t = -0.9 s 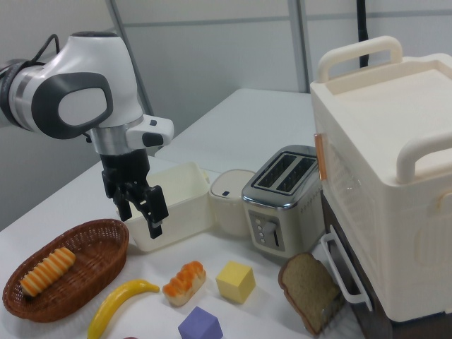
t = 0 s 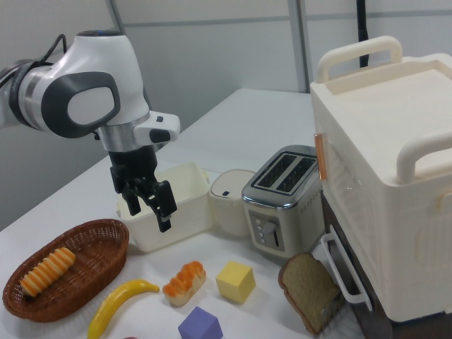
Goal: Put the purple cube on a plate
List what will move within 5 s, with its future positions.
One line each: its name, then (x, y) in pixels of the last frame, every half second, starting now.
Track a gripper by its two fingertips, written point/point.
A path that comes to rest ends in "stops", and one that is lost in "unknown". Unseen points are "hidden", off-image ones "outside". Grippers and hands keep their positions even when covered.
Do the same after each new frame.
purple cube: (201, 328) (201, 328) (201, 328) (201, 328) (201, 328) (201, 328) (202, 317) (204, 305) (205, 299) hidden hidden
gripper: (165, 229)/(138, 214) (178, 226)/(151, 212) (192, 219)/(165, 205) (194, 223)/(168, 208) (194, 258)/(168, 242) (197, 308)/(168, 293) (209, 334)/(178, 321) (213, 334)/(194, 325) (239, 321)/(217, 310) outside outside

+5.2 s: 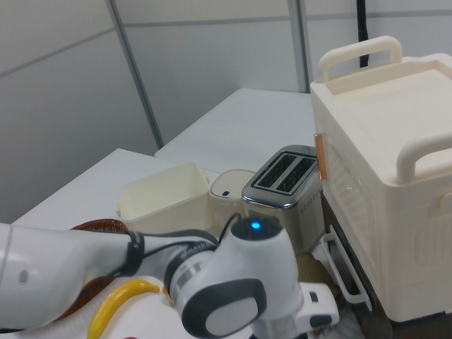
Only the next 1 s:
gripper: outside outside/(247, 320) (202, 248)/(174, 234)

